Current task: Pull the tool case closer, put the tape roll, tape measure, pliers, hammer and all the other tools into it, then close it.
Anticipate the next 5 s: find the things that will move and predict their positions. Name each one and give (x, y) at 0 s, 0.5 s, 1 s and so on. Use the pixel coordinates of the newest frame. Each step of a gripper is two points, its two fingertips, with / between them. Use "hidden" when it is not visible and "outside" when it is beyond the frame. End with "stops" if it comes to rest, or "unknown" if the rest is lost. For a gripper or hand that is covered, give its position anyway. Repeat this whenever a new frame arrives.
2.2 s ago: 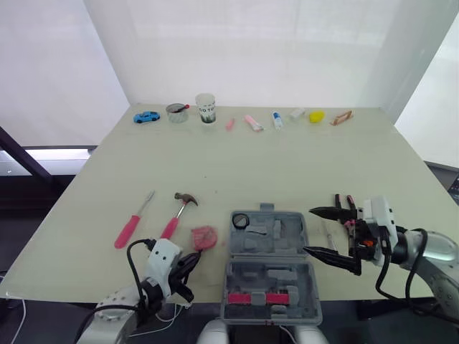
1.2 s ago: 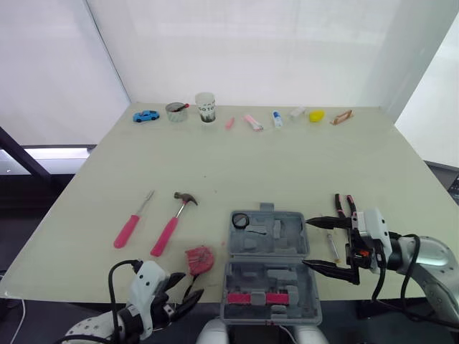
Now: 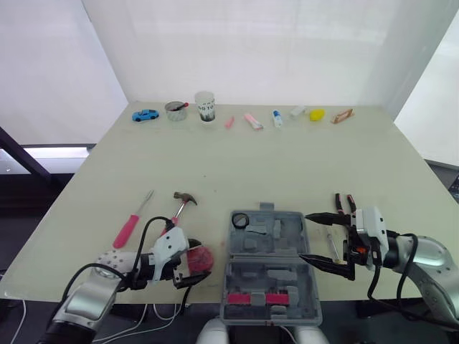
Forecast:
pink tape measure: (200, 259) (202, 260) (217, 244) (231, 228) (249, 218) (265, 217) (287, 217) (333, 238) (348, 254) (350, 257) (351, 259)
left gripper: (202, 243)/(211, 272) (205, 245)/(212, 276) (222, 229)/(226, 260) (238, 214)/(239, 243) (258, 205)/(256, 234) (276, 203)/(273, 233) (273, 203)/(270, 237) (259, 213)/(253, 256) (260, 221)/(252, 269) (259, 222)/(253, 270) (256, 223)/(250, 271)
right gripper: (304, 216)/(298, 255) (305, 215)/(298, 253) (299, 214)/(289, 242) (293, 212)/(280, 231) (278, 212)/(266, 221) (264, 212)/(258, 215) (287, 214)/(281, 217) (334, 236)/(328, 238) (348, 252)/(343, 254) (350, 254)/(345, 256) (357, 255)/(352, 256)

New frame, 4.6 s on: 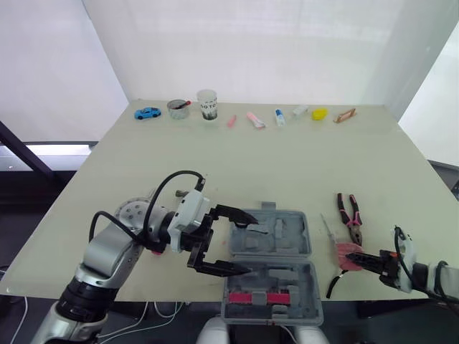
pink tape measure: (350, 257) (352, 259) (353, 262) (354, 264) (355, 264) (354, 264) (344, 253) (329, 237) (314, 221) (304, 220) (298, 222)
left gripper: (258, 222)/(252, 270) (255, 223)/(249, 271) (252, 223)/(245, 272) (247, 222)/(240, 272) (242, 220)/(236, 270) (241, 221)/(235, 271) (236, 218)/(232, 266) (228, 212)/(227, 257) (220, 205)/(221, 248) (207, 205)/(210, 245) (201, 205)/(204, 244)
right gripper: (350, 254)/(345, 256) (359, 255)/(354, 256) (369, 256)/(363, 257) (375, 254)/(368, 267) (363, 251)/(357, 279) (352, 249)/(348, 279) (341, 239)/(337, 268) (327, 223)/(323, 251) (312, 207)/(308, 234) (301, 208)/(299, 233) (295, 210)/(293, 234)

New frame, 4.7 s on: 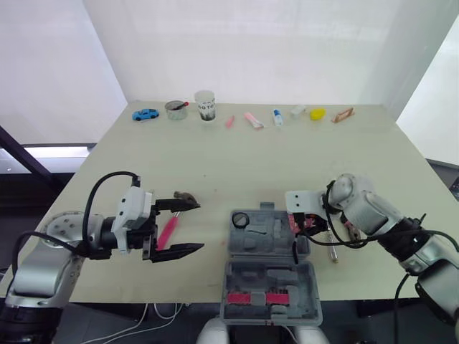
pink tape measure: (301, 221) (296, 222) (291, 224) stops
left gripper: (201, 206)/(204, 244) (201, 205)/(204, 244) (201, 204)/(204, 243) (202, 202)/(205, 241) (201, 201)/(206, 239) (201, 202)/(207, 238) (200, 206)/(211, 239) (175, 205)/(193, 228) (122, 221)/(150, 233) (86, 258)/(118, 263) (98, 257)/(128, 263)
right gripper: (297, 209)/(296, 234) (293, 211)/(292, 235) (289, 213)/(287, 236) (304, 207)/(302, 227) (288, 201)/(284, 214) (286, 210)/(283, 221) (288, 214)/(284, 225) (308, 210)/(301, 220) (360, 224)/(341, 234) (403, 257)/(376, 265) (401, 262)/(374, 268)

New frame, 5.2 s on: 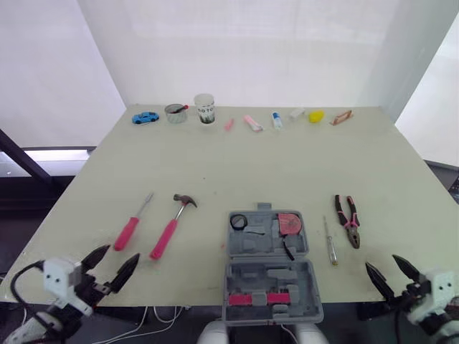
pink and black pliers: (349, 221) (348, 221) (347, 221) (346, 220) (345, 220) (326, 210) (281, 219) (260, 236) (259, 241) (257, 241) (254, 242)
left gripper: (110, 244)/(140, 253) (159, 227)/(180, 248) (196, 214)/(209, 244) (213, 209)/(221, 243) (230, 203)/(233, 242) (233, 201)/(230, 243) (210, 207)/(205, 249) (191, 217)/(187, 259) (188, 219)/(185, 262) (189, 217)/(186, 258) (191, 215)/(188, 255)
right gripper: (392, 254)/(365, 262) (372, 239)/(346, 245) (359, 230)/(336, 235) (356, 230)/(340, 233) (354, 229)/(344, 232) (337, 217)/(332, 222) (299, 219)/(296, 228) (278, 231)/(276, 241) (274, 236)/(273, 245) (272, 237)/(271, 247) (269, 239)/(268, 249)

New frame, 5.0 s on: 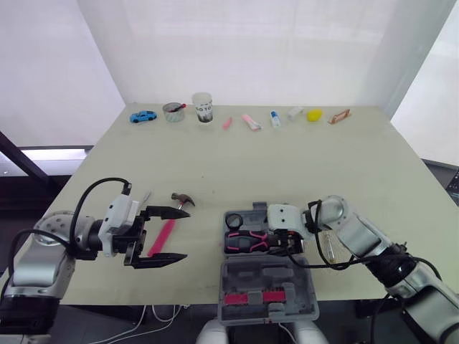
left gripper: (191, 215)/(188, 255) (191, 215)/(189, 255) (192, 215)/(190, 254) (192, 215)/(191, 254) (192, 215)/(191, 253) (183, 218)/(190, 251) (158, 230)/(171, 258) (132, 242)/(151, 265) (123, 252)/(143, 268) (176, 249)/(181, 254) (194, 253)/(195, 257)
right gripper: (269, 239)/(268, 249) (265, 235)/(267, 246) (261, 232)/(265, 243) (257, 230)/(263, 242) (253, 234)/(259, 244) (264, 226)/(269, 235) (316, 236)/(310, 248) (369, 247)/(352, 261) (399, 253)/(376, 268) (341, 237)/(331, 252) (317, 242)/(313, 252)

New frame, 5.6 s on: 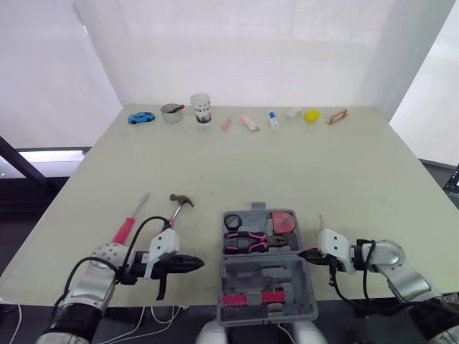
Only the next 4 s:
pink tape measure: (283, 222) (283, 222) (284, 222) (284, 217) (284, 210) (285, 207) (287, 206) stops
pink and black pliers: (254, 242) (253, 242) (254, 241) (254, 234) (255, 227) (258, 224) (260, 223) stops
grey tool case: (266, 263) (265, 263) (265, 263) (262, 255) (262, 246) (266, 243) (270, 242) stops
left gripper: (204, 262)/(204, 264) (215, 262)/(216, 264) (223, 257)/(224, 259) (225, 247)/(226, 249) (227, 238)/(228, 240) (231, 237)/(231, 239) (235, 237)/(235, 239) stops
right gripper: (298, 254)/(298, 256) (296, 254)/(297, 256) (296, 254)/(297, 256) (294, 249)/(295, 251) (294, 241)/(295, 243) (297, 236)/(297, 238) (299, 234)/(300, 236) stops

